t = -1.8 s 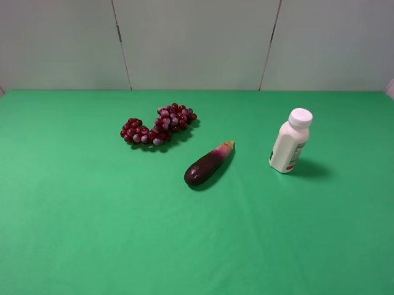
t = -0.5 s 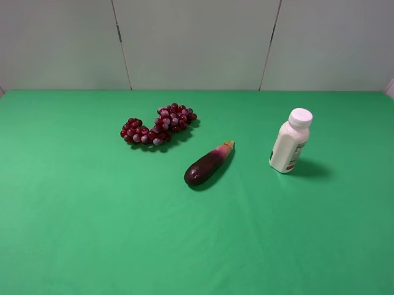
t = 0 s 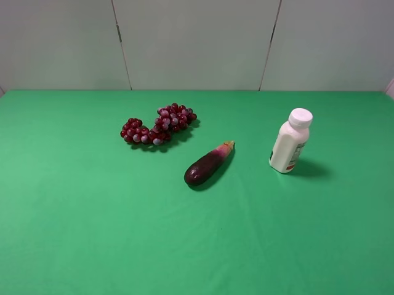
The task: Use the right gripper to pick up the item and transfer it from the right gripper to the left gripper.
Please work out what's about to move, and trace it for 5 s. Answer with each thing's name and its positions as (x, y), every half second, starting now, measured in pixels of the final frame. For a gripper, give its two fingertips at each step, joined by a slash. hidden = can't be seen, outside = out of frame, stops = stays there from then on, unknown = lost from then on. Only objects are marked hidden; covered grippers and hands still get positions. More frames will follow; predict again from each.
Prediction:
right gripper: outside outside (345, 68)/(393, 71) (323, 84)/(372, 86) (290, 108)/(340, 109) (278, 114)/(326, 116) (275, 130)/(321, 130) (275, 140)/(319, 138) (275, 140)/(313, 139) (277, 141)/(310, 140) (279, 137)/(308, 135)

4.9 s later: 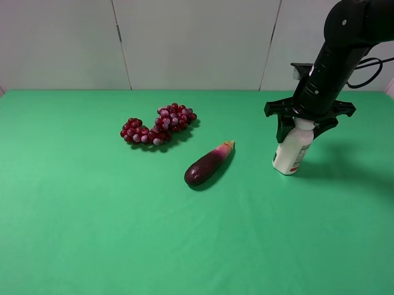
white milk bottle: (294, 144) (296, 113) (286, 85) (259, 63) (233, 41) (228, 40) stops
left gripper: outside outside outside outside outside outside outside (26, 92)/(0, 28) (63, 81)/(35, 17) (118, 63)/(91, 4) (149, 52)/(129, 0)
right gripper: (279, 142)/(308, 140) (280, 109)/(310, 109) (270, 78)/(300, 82) (245, 51)/(271, 62) (220, 23)/(243, 41) (217, 21)/(239, 40) stops

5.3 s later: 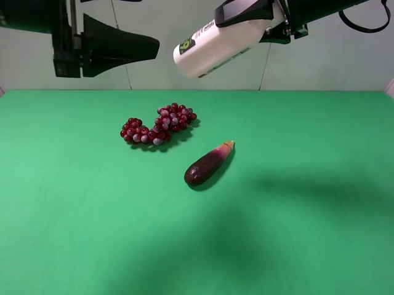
white milk bottle: (227, 39) (227, 39) (226, 38) (225, 37) (225, 37) (225, 37) (225, 37) (225, 38) (223, 41) (221, 45) (214, 46)
left gripper: (159, 48)/(142, 0) (177, 52)/(160, 2) (194, 61)/(177, 10) (210, 62)/(193, 14) (227, 56)/(208, 12) (239, 49)/(221, 11) (239, 50)/(222, 15) (238, 52)/(222, 17) (235, 56)/(220, 22) (231, 61)/(217, 26) (225, 61)/(210, 28)
right gripper: (215, 21)/(237, 40) (215, 21)/(237, 40) (213, 19)/(235, 39) (212, 18)/(235, 38) (212, 18)/(234, 38) (212, 17)/(234, 37) (212, 18)/(235, 38) (212, 19)/(235, 40) (235, 13)/(255, 31) (263, 5)/(282, 20) (287, 3)/(308, 17)

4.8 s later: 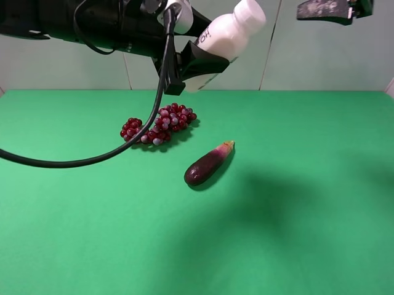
white milk bottle: (220, 47) (206, 44) (197, 40) (195, 35) (193, 33) (190, 34) (173, 37) (155, 50) (141, 71) (122, 88) (90, 105)
left gripper: (229, 64)/(215, 29) (220, 57)/(202, 27) (214, 50)/(194, 24) (212, 44)/(192, 19) (211, 41)/(191, 15) (208, 41)/(187, 16) (192, 42)/(169, 21) (175, 54)/(151, 35) (159, 75)/(135, 58) (137, 89)/(115, 73) (104, 102)/(87, 85)
right gripper: (280, 0)/(297, 13) (297, 8)/(325, 24) (307, 12)/(342, 31) outside outside outside outside outside outside outside outside

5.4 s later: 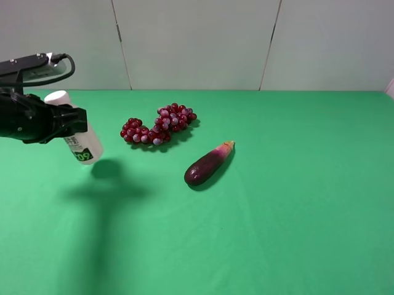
white milk bottle: (75, 128) (59, 126) (46, 127) (42, 125) (48, 128) (50, 135) (48, 138) stops
left gripper: (87, 124)/(71, 109) (77, 125)/(59, 110) (68, 125)/(49, 113) (66, 122)/(46, 111) (71, 124)/(52, 113) (72, 128)/(59, 117) (68, 120)/(60, 108) (61, 90)/(42, 74) (50, 49)/(14, 24) outside outside

